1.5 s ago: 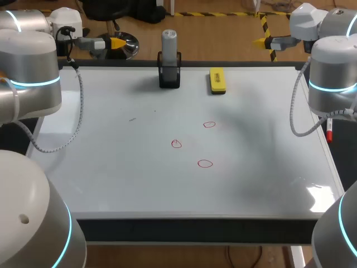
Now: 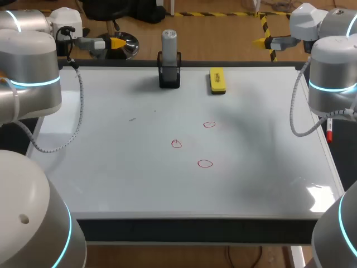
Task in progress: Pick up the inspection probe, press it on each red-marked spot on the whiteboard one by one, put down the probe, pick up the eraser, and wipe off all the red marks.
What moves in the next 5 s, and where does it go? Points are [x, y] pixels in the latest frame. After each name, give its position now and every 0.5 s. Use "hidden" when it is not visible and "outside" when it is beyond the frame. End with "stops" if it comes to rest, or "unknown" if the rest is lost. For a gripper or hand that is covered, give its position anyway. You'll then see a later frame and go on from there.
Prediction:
robot's left gripper: [105, 36] [105, 36] [120, 35] [142, 31] [158, 35] [168, 42] [175, 47] [178, 50] stops

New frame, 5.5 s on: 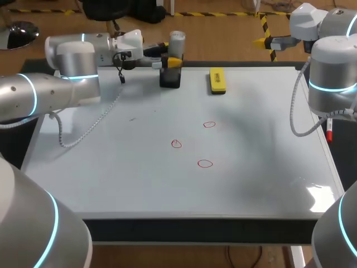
gray inspection probe: [174, 58] [171, 58] [170, 58] [170, 58] [170, 56] [169, 48] [164, 43] [155, 41] [146, 40] [139, 54] [133, 70]
robot's left gripper: [177, 53] [176, 53] [179, 50] [178, 51] [178, 50] [177, 41] [174, 23] [170, 10] [155, 26] [147, 49] [142, 63]

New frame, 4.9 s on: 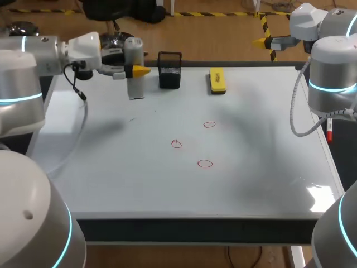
gray inspection probe: [134, 69] [129, 75] [127, 78] [125, 80] stops
robot's left gripper: [144, 60] [137, 68] [133, 73] stops
robot's right gripper: [271, 30] [271, 30] [271, 30] [271, 30] [271, 30] [254, 24] [232, 28] [226, 41] [220, 49] [215, 56] [217, 61]

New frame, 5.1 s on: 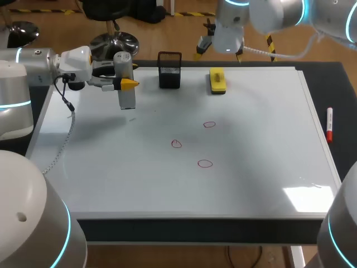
yellow whiteboard eraser: [218, 81] [218, 81] [218, 81] [218, 81] [218, 81] [218, 81] [219, 79] [224, 70] [238, 65] [253, 65] [259, 67]
robot's right gripper: [218, 61] [217, 66] [212, 71] [214, 77] [217, 79] [218, 80] [219, 79] [224, 69] [240, 64] [257, 65] [268, 67]

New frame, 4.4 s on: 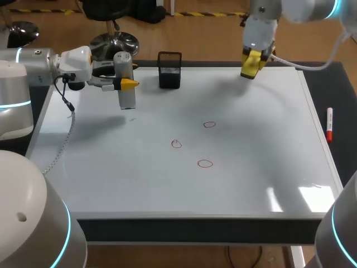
gray inspection probe: [125, 80] [125, 80] [125, 80] [125, 80] [125, 80] [125, 80] [125, 80] [125, 80] [125, 80] [133, 83] [155, 93]
yellow whiteboard eraser: [252, 65] [258, 66] [263, 68] [269, 70] stops
robot's left gripper: [133, 73] [133, 73] [133, 73] [133, 73] [133, 73] [133, 73] [133, 73] [133, 73] [133, 73] [140, 76] [166, 88]
robot's right gripper: [254, 64] [266, 66] [271, 70] stops

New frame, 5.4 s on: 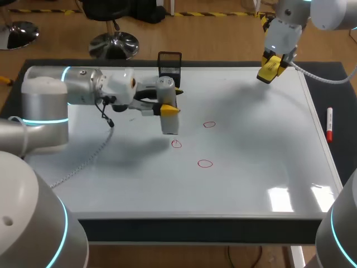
gray inspection probe: [168, 106] [172, 115] [172, 117] [172, 119] [171, 117] [154, 90] [131, 71] [123, 69] [117, 68] stops
yellow whiteboard eraser: [269, 70] [269, 70] [269, 70] [269, 70] [269, 70] [269, 70] [269, 70] [269, 70] [269, 70] [269, 70] [261, 75]
robot's left gripper: [177, 99] [181, 108] [182, 114] [181, 114] [180, 110] [162, 83] [138, 64] [126, 59] stops
robot's right gripper: [273, 69] [273, 69] [273, 69] [273, 69] [273, 69] [273, 69] [273, 69] [273, 69] [273, 69] [273, 69] [267, 74]

